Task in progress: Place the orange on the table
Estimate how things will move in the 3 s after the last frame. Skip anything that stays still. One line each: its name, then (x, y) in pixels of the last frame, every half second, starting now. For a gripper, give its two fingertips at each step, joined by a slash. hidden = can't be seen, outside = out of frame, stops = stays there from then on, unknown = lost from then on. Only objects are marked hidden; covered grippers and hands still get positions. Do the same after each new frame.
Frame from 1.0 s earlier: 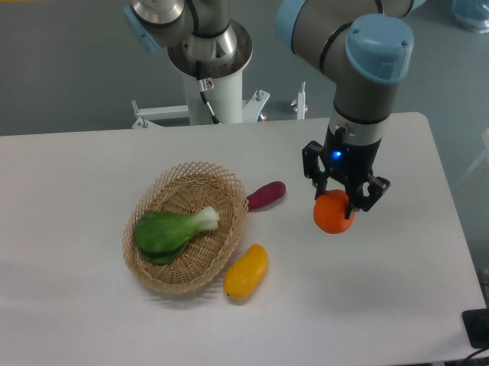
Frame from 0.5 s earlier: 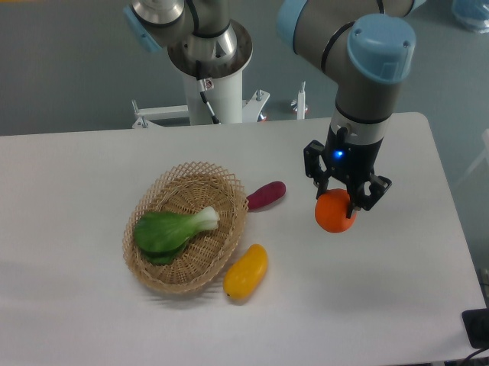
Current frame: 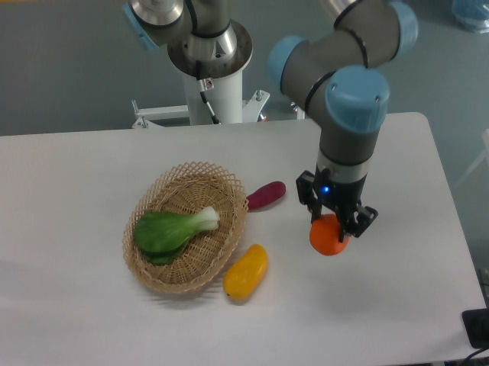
orange: (329, 235) (339, 262) (326, 262) (322, 262) (321, 262) (322, 264) (327, 265)
gripper: (338, 236)/(317, 223) (351, 264)/(332, 251) (336, 263)/(318, 251) (330, 262)/(313, 249) (330, 262)/(313, 249) (333, 263)/(311, 247) (341, 264)/(307, 239)

